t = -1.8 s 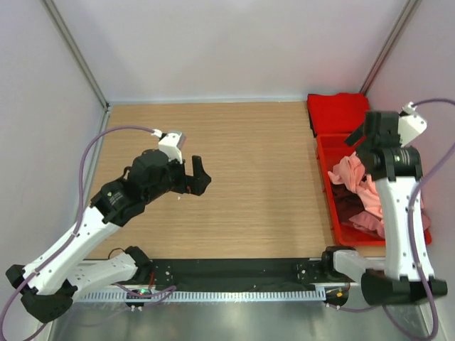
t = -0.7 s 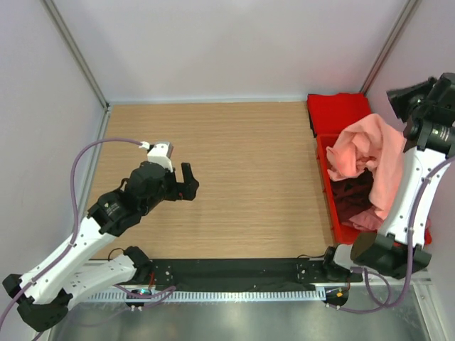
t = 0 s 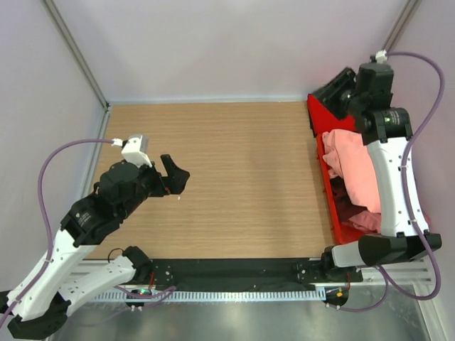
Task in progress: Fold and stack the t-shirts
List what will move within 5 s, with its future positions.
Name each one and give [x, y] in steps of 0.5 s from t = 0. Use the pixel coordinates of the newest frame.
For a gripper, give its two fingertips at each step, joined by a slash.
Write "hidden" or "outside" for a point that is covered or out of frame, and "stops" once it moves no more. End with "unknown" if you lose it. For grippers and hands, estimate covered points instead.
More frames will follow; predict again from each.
salmon pink t-shirt: [365, 171] [365, 171] [342, 148] [285, 120] [255, 151] [225, 182] [224, 183] [224, 183] [219, 180] [212, 170] [208, 157]
robot's left gripper: [163, 173]/[189, 172] [169, 179]/[195, 179] [173, 180]/[198, 181] [161, 175]/[187, 174] [153, 182]/[180, 179] [168, 203]/[190, 196] [157, 204]/[172, 189] [160, 196]/[165, 190] [154, 156]/[154, 156] [130, 112]/[130, 112] [113, 111]/[113, 111]
robot's right gripper: [315, 93]/[324, 102] [338, 150]/[354, 159] [341, 137]/[341, 137] [284, 72]/[284, 72] [245, 175]/[246, 175] [265, 179]/[278, 181] [270, 191]/[281, 193] [272, 191]/[286, 195] [274, 194]/[286, 199] [288, 154]/[288, 154] [309, 126]/[309, 126]

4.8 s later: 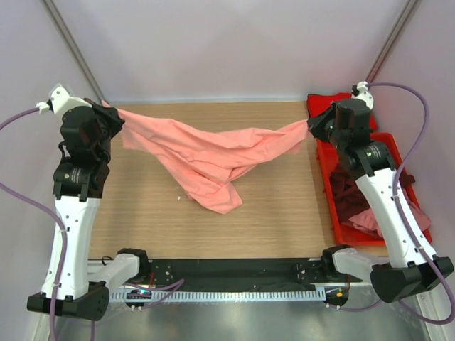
salmon pink t-shirt: [208, 156] [208, 159] [214, 169] [214, 176] [209, 180] [208, 181] [206, 181] stops
robot's left gripper: [113, 108]/[113, 108] [109, 110]/[109, 110] [132, 130]/[132, 130] [130, 149]/[140, 141] [211, 151]/[224, 153] [253, 164]/[267, 173] [259, 157]/[261, 157] [202, 154]/[202, 154] [194, 176]/[200, 173] [185, 177]/[193, 174] [176, 182]/[184, 178]
robot's right gripper: [310, 121]/[310, 121] [314, 120]/[314, 120] [304, 135]/[304, 135] [290, 135]/[290, 135] [266, 150]/[266, 150] [264, 148]/[264, 148] [264, 149]/[264, 150] [259, 153]/[267, 158] [238, 177]/[246, 177] [235, 173]/[243, 173] [235, 173]/[243, 173]

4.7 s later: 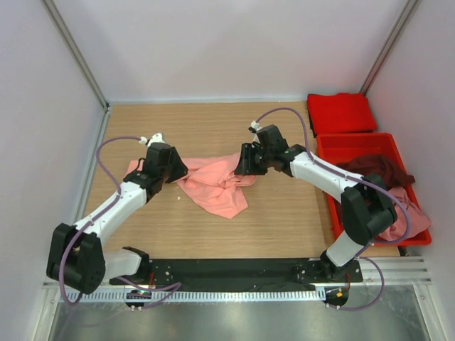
salmon pink t-shirt: [203, 182] [203, 182] [203, 182] [203, 182] [206, 179] [217, 172] [227, 165] [283, 144] [239, 192] [233, 201] [232, 201]
robot's left gripper: [178, 172]/[186, 168] [176, 195]/[184, 192] [184, 185]/[192, 183] [185, 183]/[192, 181] [187, 183]/[189, 182] [177, 150]/[177, 150] [173, 153]/[173, 153] [167, 112]/[167, 112] [139, 156]/[139, 156] [135, 174]/[135, 174] [145, 153]/[145, 153]
robot's right gripper: [235, 173]/[243, 173] [235, 173]/[243, 173] [236, 175]/[244, 175] [236, 173]/[244, 173] [238, 172]/[246, 172] [246, 171]/[258, 174] [251, 172]/[251, 172] [310, 122]/[310, 122] [245, 157]/[246, 157] [257, 167]/[265, 167] [266, 214]/[273, 212]

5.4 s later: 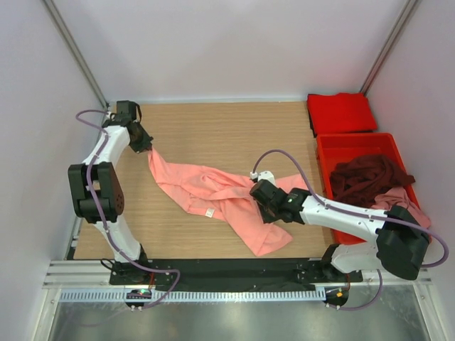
salmon pink t-shirt: [231, 200] [231, 200] [231, 200] [231, 200] [231, 200] [228, 198] [221, 156] [216, 156] [213, 151] [213, 143] [213, 177]
robot's left gripper: [150, 148]/[150, 148] [150, 147]/[150, 147] [151, 149]/[151, 149] [151, 148]/[151, 148] [151, 148]/[151, 148] [146, 145]/[146, 145] [105, 94]/[105, 94] [58, 85]/[58, 85] [99, 70]/[99, 70] [90, 59]/[90, 59] outside
robot's right gripper: [263, 216]/[267, 214] [261, 220]/[265, 218] [260, 222]/[265, 219] [264, 220]/[269, 218] [266, 220]/[268, 219] [271, 209]/[271, 209] [307, 127]/[307, 127] [396, 102]/[396, 102] [309, 64]/[309, 64] [302, 55]/[302, 55] [383, 106]/[383, 106]

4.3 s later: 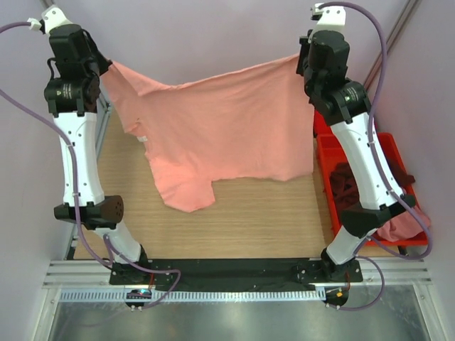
salmon pink t-shirt: [213, 130] [213, 164] [213, 198] [215, 193] [217, 172] [217, 168] [217, 168] [217, 171] [217, 175] [217, 180] [218, 182]
robot's left gripper: [97, 56]/[97, 56] [40, 77]/[40, 77] outside [125, 93]/[125, 93] [155, 103]/[155, 103] [153, 98]/[153, 98] [145, 113]/[145, 113] [143, 120]/[143, 120] [146, 140]/[146, 140] [150, 164]/[150, 164] [151, 175]/[151, 175]
robot's right gripper: [308, 52]/[308, 52] [335, 77]/[335, 77] [405, 113]/[405, 113] [292, 105]/[292, 105] [281, 113]/[281, 113] [279, 100]/[279, 100] [288, 101]/[288, 101] [288, 109]/[288, 109] [290, 113]/[290, 113] [293, 121]/[293, 121] [297, 132]/[297, 132]

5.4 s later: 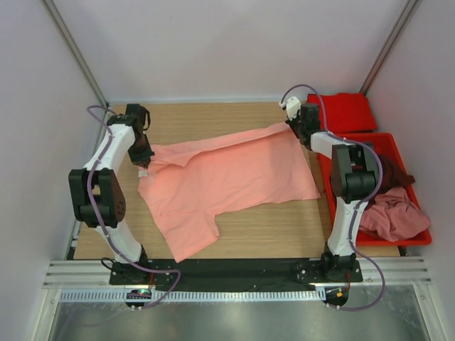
robot's left gripper: [146, 167]/[146, 167] [149, 176]/[149, 176] [146, 179]/[146, 179] [144, 180]/[144, 180] [146, 189]/[151, 188] [147, 158]/[155, 155] [148, 161]/[156, 158] [149, 142]/[156, 139] [141, 149]/[152, 143] [149, 182]/[159, 177] [154, 179]/[154, 179]
robot's right gripper: [299, 126]/[299, 126] [302, 134]/[302, 134] [302, 137]/[302, 137] [302, 138]/[302, 138] [303, 145]/[308, 142] [291, 134]/[297, 132] [294, 147]/[299, 148] [295, 148]/[301, 150] [299, 154]/[305, 156] [299, 167]/[305, 168] [301, 167]/[307, 168]

